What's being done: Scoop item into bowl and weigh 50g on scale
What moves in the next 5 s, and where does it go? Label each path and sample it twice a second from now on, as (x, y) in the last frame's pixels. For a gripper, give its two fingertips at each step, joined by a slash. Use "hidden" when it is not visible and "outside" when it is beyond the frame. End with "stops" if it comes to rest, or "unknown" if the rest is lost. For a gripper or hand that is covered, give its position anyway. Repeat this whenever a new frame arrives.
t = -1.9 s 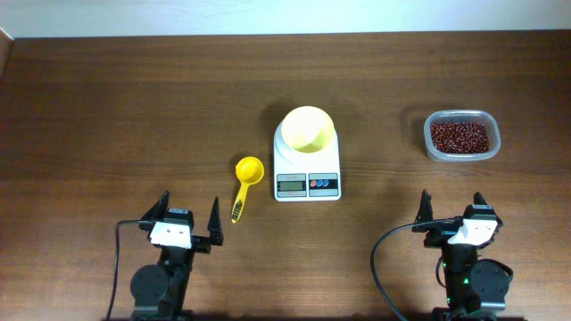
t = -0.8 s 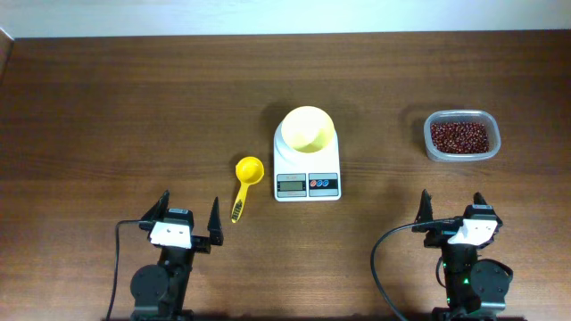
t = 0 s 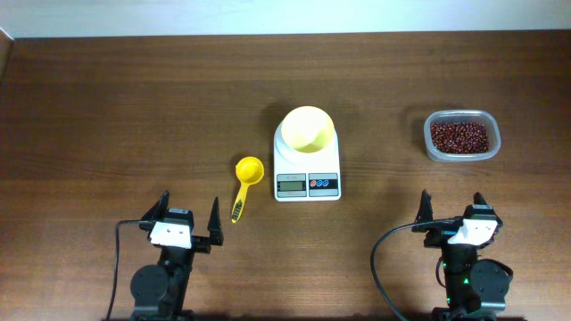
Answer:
robot's left gripper: (169, 193)/(216, 198) (169, 193)/(216, 198) (169, 193)/(216, 198) (166, 191)/(214, 197) (169, 151)/(218, 160) (196, 156)/(236, 161) (200, 160)/(238, 165) (215, 149)/(253, 160) (217, 156)/(253, 166) (219, 161)/(255, 171) (236, 166)/(236, 166)

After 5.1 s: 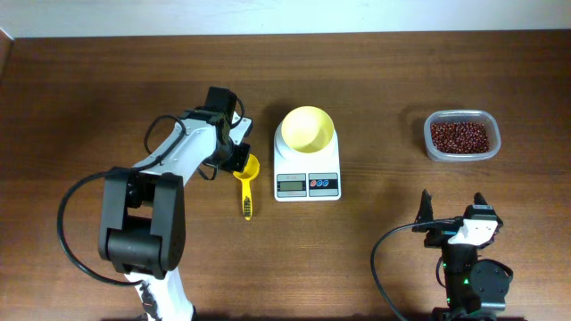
yellow measuring scoop: (246, 179) (245, 162) (233, 152) (236, 124) (237, 122) (231, 117) (242, 113) (261, 111) (275, 112) (285, 115) (293, 117)
robot's left gripper: (236, 166)/(236, 166) (233, 150)/(233, 150) (214, 134)/(214, 134) (210, 130)/(210, 130) (210, 130)/(210, 130) (205, 126)/(205, 126) (205, 126)/(205, 126) (238, 127)/(238, 127) (253, 130)/(253, 130) (263, 134)/(263, 134) (272, 135)/(272, 135)
robot's right gripper: (427, 191)/(476, 194) (427, 191)/(476, 194) (427, 191)/(476, 194) (427, 191)/(476, 194) (430, 188)/(475, 194) (417, 146)/(456, 156) (344, 127)/(352, 142) (315, 116)/(324, 129) (300, 107)/(309, 118) (301, 98)/(310, 106) (292, 105)/(299, 110)

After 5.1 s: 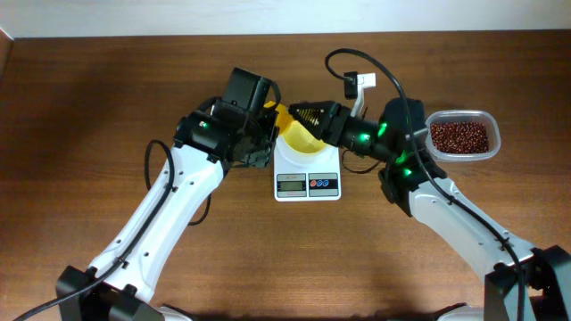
yellow measuring scoop: (294, 117) (295, 117) (296, 117) (297, 117) (297, 117) (301, 116) (319, 115) (336, 113) (410, 122) hidden hidden
robot's left gripper: (273, 135)/(273, 135) (275, 135)/(275, 135) (275, 134)/(275, 134) (275, 134)/(275, 134) (275, 135)/(275, 135) (276, 136)/(276, 136) (271, 160)/(283, 115) (219, 172)/(233, 123) (211, 172)/(226, 123) (212, 147)/(224, 128) (284, 157)/(284, 157)
robot's right gripper: (292, 107)/(299, 112) (292, 111)/(298, 114) (296, 112)/(297, 112) (296, 111)/(298, 113) (294, 110)/(299, 113) (298, 111)/(298, 111) (298, 114)/(298, 114) (343, 106)/(343, 106) (437, 118)/(437, 118) (466, 126)/(467, 126) (449, 120)/(449, 120)

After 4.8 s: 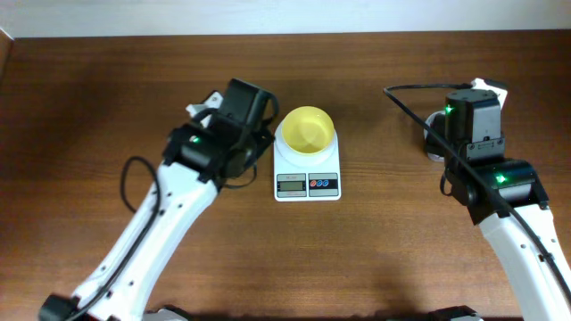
robot's left gripper: (255, 143)/(255, 143) (317, 170)/(317, 170) (314, 182)/(314, 182) (312, 188)/(312, 188) (315, 185)/(315, 185) (314, 183)/(314, 183) (313, 183)/(313, 183) (312, 181)/(312, 181) (311, 183)/(311, 183) (307, 186)/(307, 186) (274, 172)/(323, 173)
robot's right gripper: (456, 122)/(456, 122) (444, 120)/(445, 120) (444, 127)/(444, 127) (444, 128)/(444, 128) stops

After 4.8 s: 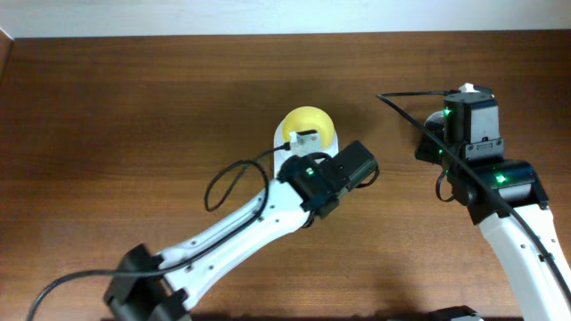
yellow measuring scoop: hidden hidden hidden hidden hidden (422, 136) (426, 134) (477, 140) (475, 138) (465, 138) (462, 138)
robot's left gripper: (291, 184)/(316, 179) (269, 157)/(316, 170) (256, 140)/(287, 173) (251, 139)/(283, 172) (263, 137)/(294, 173) (255, 142)/(286, 180) (263, 141)/(293, 180) stops
robot's right gripper: (441, 131)/(441, 131) (441, 131)/(442, 131) (442, 130)/(442, 130) (442, 126)/(442, 126) (434, 122)/(434, 122) (427, 124)/(427, 124) (429, 124)/(429, 124) (495, 125)/(495, 125) (472, 126)/(472, 126) (460, 130)/(460, 130) (466, 130)/(466, 130)

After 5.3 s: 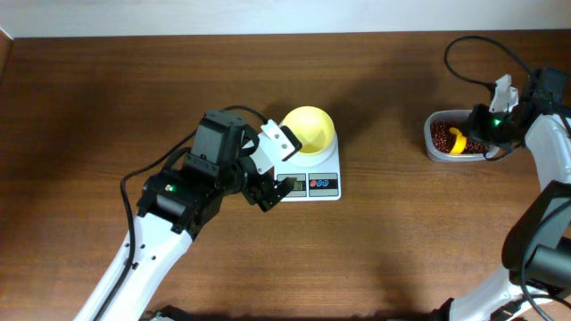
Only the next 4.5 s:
yellow measuring scoop: (461, 138) (463, 138) (463, 139) (466, 140) (468, 141) (469, 141) (476, 141) (475, 137) (476, 131) (481, 125)
robot's right gripper: (461, 129)/(461, 129) (464, 130)/(464, 130) (463, 130)/(463, 130) (470, 135)/(470, 135) (471, 133)/(471, 134) (472, 132)/(472, 132) (488, 134)/(488, 135) (486, 130)/(486, 130) (486, 124)/(486, 124) (495, 121)/(495, 121)

